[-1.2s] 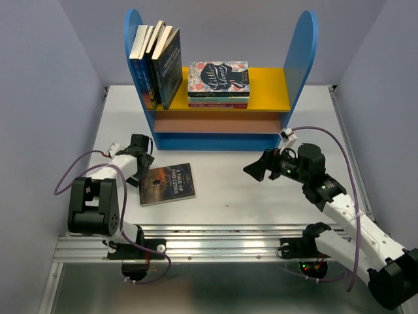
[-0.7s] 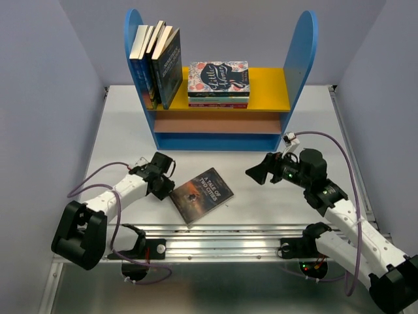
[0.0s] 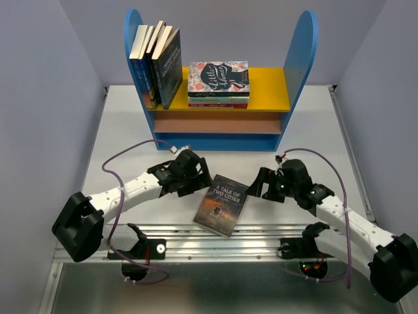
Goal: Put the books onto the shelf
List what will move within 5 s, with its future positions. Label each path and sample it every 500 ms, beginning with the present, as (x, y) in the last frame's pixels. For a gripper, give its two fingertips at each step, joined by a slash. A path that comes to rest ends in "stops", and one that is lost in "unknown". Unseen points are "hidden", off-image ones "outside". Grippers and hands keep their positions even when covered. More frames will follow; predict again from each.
A Tale of Two Cities book: (221, 205) (222, 206) (224, 205) (227, 204) (227, 204) (233, 187) (239, 165) (238, 161) (235, 150) (222, 98) (209, 47)
robot's left gripper: (194, 191)/(213, 185) (202, 195)/(214, 193) (208, 198)/(216, 198) (211, 199)/(218, 198) (212, 199)/(218, 198) (198, 177)/(217, 174) (199, 149)/(213, 154) (221, 155)/(229, 163) (223, 153)/(225, 156) (197, 117)/(200, 120) (195, 51)/(202, 53)
robot's right gripper: (244, 193)/(260, 196) (234, 190)/(248, 196) (230, 186)/(244, 191) (227, 186)/(241, 189) (230, 191)/(237, 191) (238, 181)/(239, 181) (246, 152)/(247, 151) (242, 156)/(243, 155) (243, 147)/(246, 144) (261, 132)/(284, 129) (266, 132)/(290, 131)

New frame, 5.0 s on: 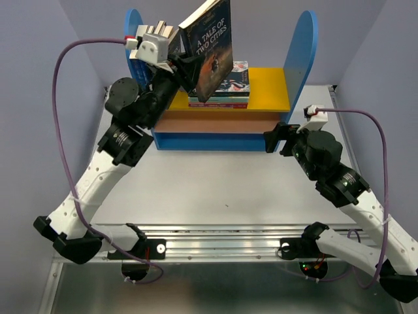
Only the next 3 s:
A Tale of Two Cities book: (209, 47) (184, 49) (172, 59) (172, 64) (173, 65) stops
robot's left gripper: (195, 51)/(202, 53) (177, 49)/(184, 49) (166, 59)/(173, 59) (165, 70)/(172, 69) (166, 72)/(173, 71) (162, 78)/(173, 76) (154, 78)/(172, 72)
robot's right gripper: (266, 132)/(290, 131) (262, 134)/(286, 133) (257, 137)/(282, 135) (253, 141)/(277, 138) (249, 147)/(271, 143) (245, 149)/(267, 144) (244, 150)/(266, 145)

